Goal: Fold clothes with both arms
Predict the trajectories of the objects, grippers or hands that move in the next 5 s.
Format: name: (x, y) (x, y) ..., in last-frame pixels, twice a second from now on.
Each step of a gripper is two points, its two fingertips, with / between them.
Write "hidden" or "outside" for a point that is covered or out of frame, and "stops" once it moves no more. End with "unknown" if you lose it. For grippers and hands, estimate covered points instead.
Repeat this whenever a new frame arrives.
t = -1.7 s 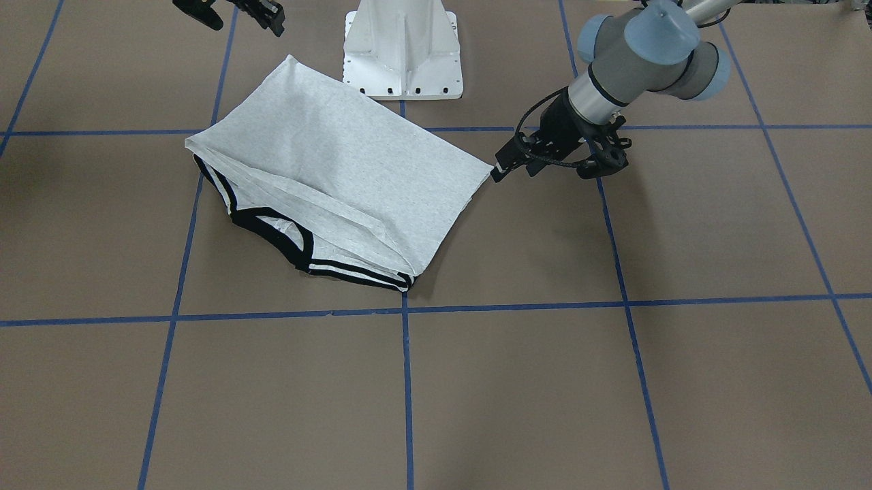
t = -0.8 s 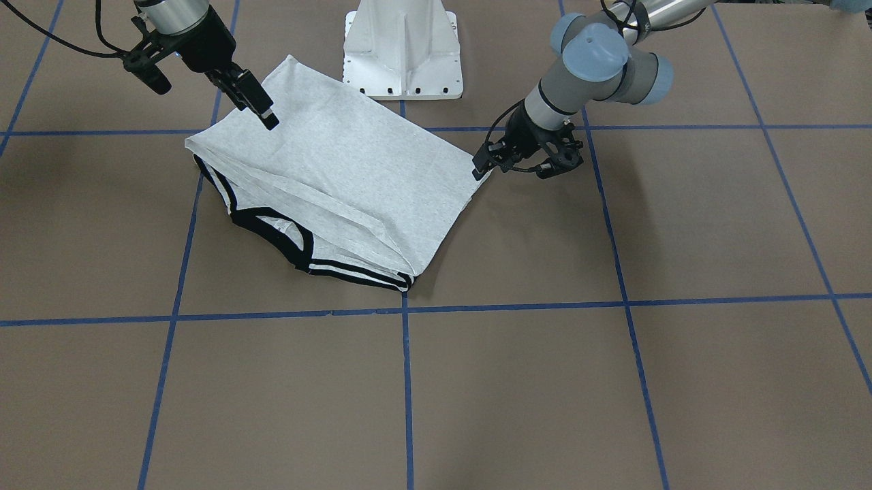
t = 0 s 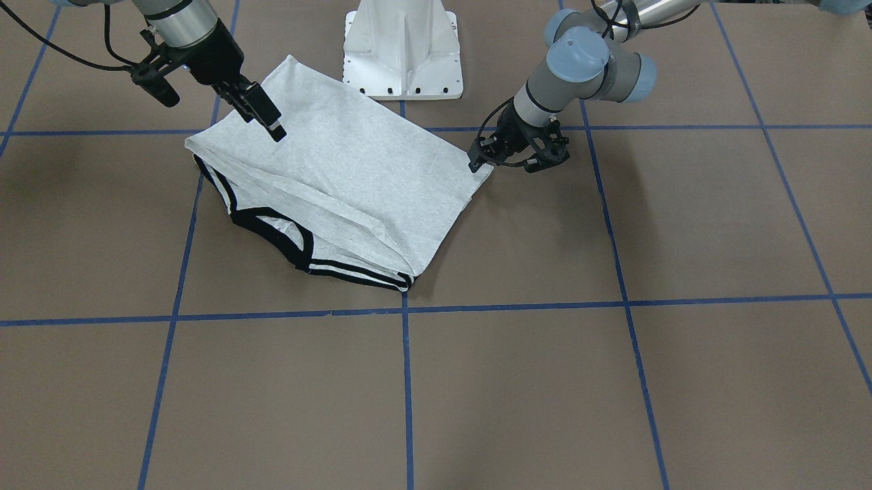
grey T-shirt with black trim: (341, 180) (341, 180) (342, 181) (345, 183) (362, 211) (386, 250) (400, 274) (404, 281) (409, 287) stops
robot's left gripper: (493, 165)/(470, 171) (493, 166)/(472, 172) (489, 169)/(477, 173) (487, 175)/(486, 176) (508, 218)/(507, 218) (518, 314)/(516, 315) (514, 392)/(512, 392) (514, 388)/(493, 392) (541, 317)/(508, 318) (561, 294)/(528, 293) (563, 293)/(530, 293)
robot's right gripper: (281, 140)/(254, 122) (282, 140)/(254, 123) (283, 139)/(255, 122) (283, 139)/(255, 122) (280, 142)/(253, 124) (287, 146)/(259, 128) (315, 154)/(286, 138) (324, 180)/(289, 166) (345, 223)/(300, 217) (366, 253)/(319, 251) (367, 266)/(319, 265)

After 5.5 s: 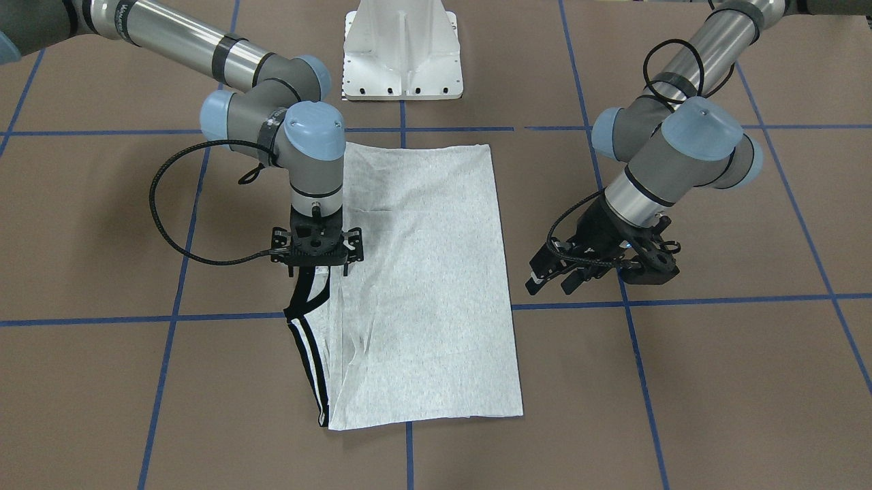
robot's left gripper: (563, 292)/(530, 292) (561, 287)/(527, 287) (564, 281)/(531, 281) (567, 278)/(534, 278) (568, 278)/(535, 278) (569, 278)/(536, 277) (570, 276)/(537, 276) stops
robot's right gripper: (343, 273)/(294, 274) (319, 267)/(267, 266) (334, 232)/(290, 218) (356, 199)/(324, 178) (364, 187)/(340, 163) (367, 173)/(342, 151) (363, 170)/(339, 148) (363, 171)/(340, 149) (361, 173)/(342, 155) (359, 171)/(347, 161) (356, 165)/(353, 163)

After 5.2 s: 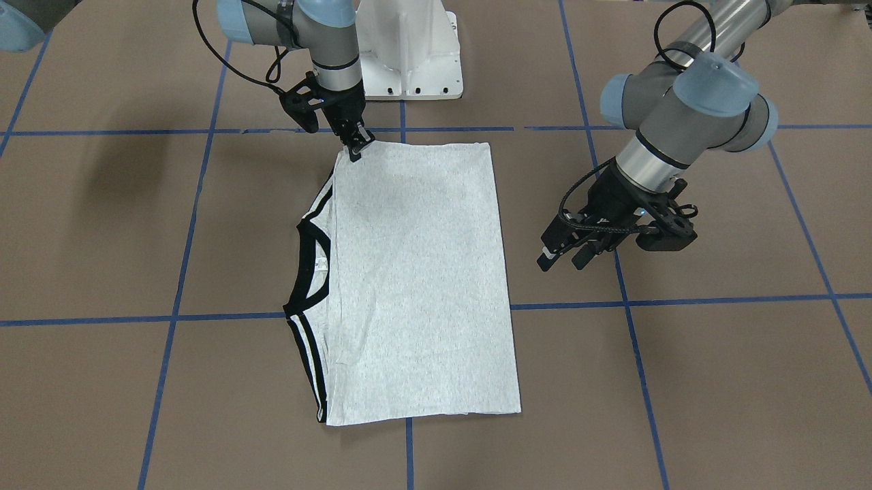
grey T-shirt with black trim: (407, 284) (403, 274) (401, 267) (401, 266) (401, 265) (401, 264) (400, 247) (400, 233) (401, 253) (403, 273) (402, 278)
robot's left gripper: (573, 267)/(541, 268) (537, 212)/(512, 217) (502, 160)/(481, 168) (486, 133)/(468, 143) (482, 135)/(468, 143) (478, 141)/(474, 144) (466, 119)/(465, 120) (461, 80)/(460, 81) (475, 142)/(473, 143) (489, 218)/(488, 218) (507, 291)/(505, 292)
robot's right gripper: (355, 160)/(353, 158) (351, 149)/(348, 146) (351, 142)/(349, 140) (351, 142)/(349, 140) (352, 141)/(349, 139) (353, 141)/(350, 138) (352, 133)/(349, 131) (339, 103)/(336, 101) (339, 156)/(337, 153) (348, 226)/(345, 223) (355, 294)/(351, 290)

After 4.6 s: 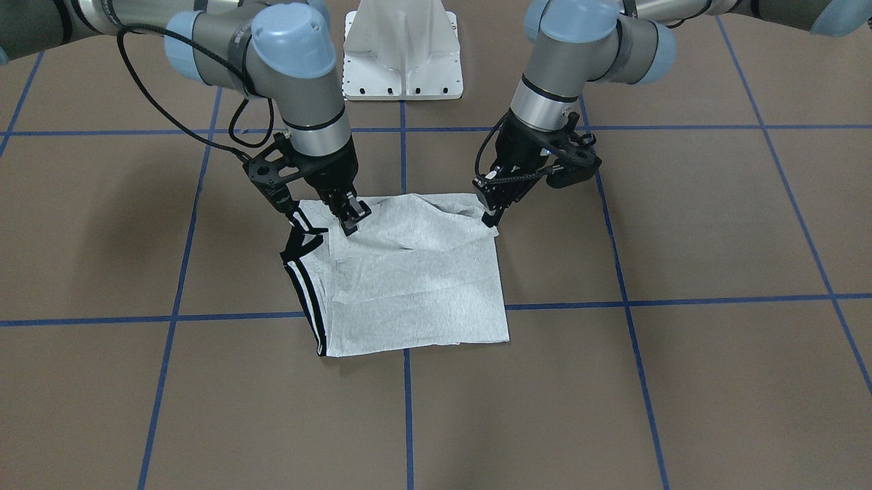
robot's left gripper: (489, 225)/(488, 226) (511, 300)/(508, 301) (567, 346)/(531, 361) (565, 347)/(528, 359) (471, 298)/(464, 299) (396, 257)/(396, 257) (398, 311)/(398, 311) (421, 373)/(420, 373) (435, 349)/(435, 349) (431, 290)/(430, 290) (446, 295)/(446, 295)
robot's right gripper: (350, 233)/(347, 230) (353, 301)/(349, 297) (308, 373)/(266, 347) (272, 385)/(224, 359) (231, 383)/(181, 360) (207, 384)/(156, 364) (203, 383)/(151, 363) (199, 380)/(149, 360) (199, 378)/(149, 357) (201, 377)/(151, 357) (205, 373)/(155, 353)

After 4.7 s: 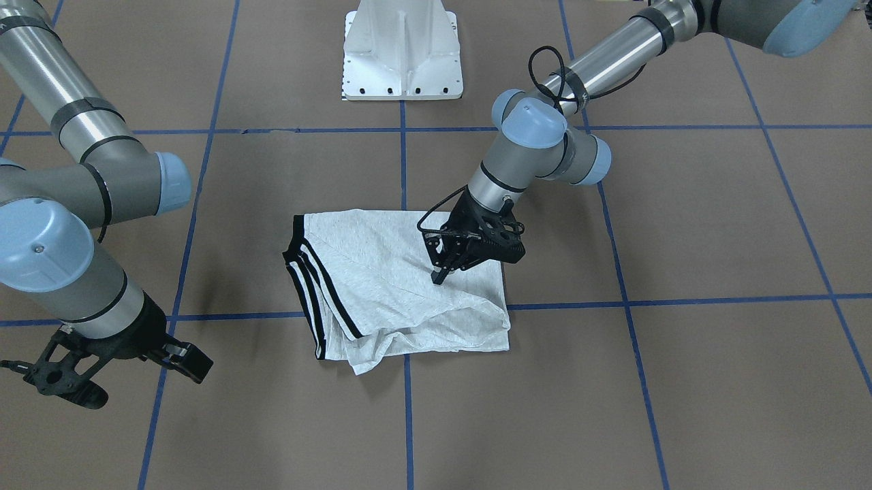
robot's left gripper: (434, 283)/(434, 283) (456, 321)/(456, 321) (492, 386)/(492, 386) (536, 397)/(536, 397) (646, 366)/(645, 366) (799, 327)/(791, 325) outside/(864, 263) outside outside outside outside
robot's right gripper: (202, 376)/(152, 356) (206, 371)/(157, 352) (217, 365)/(168, 345) (204, 364)/(153, 346) (79, 354)/(18, 349) outside outside outside outside outside outside

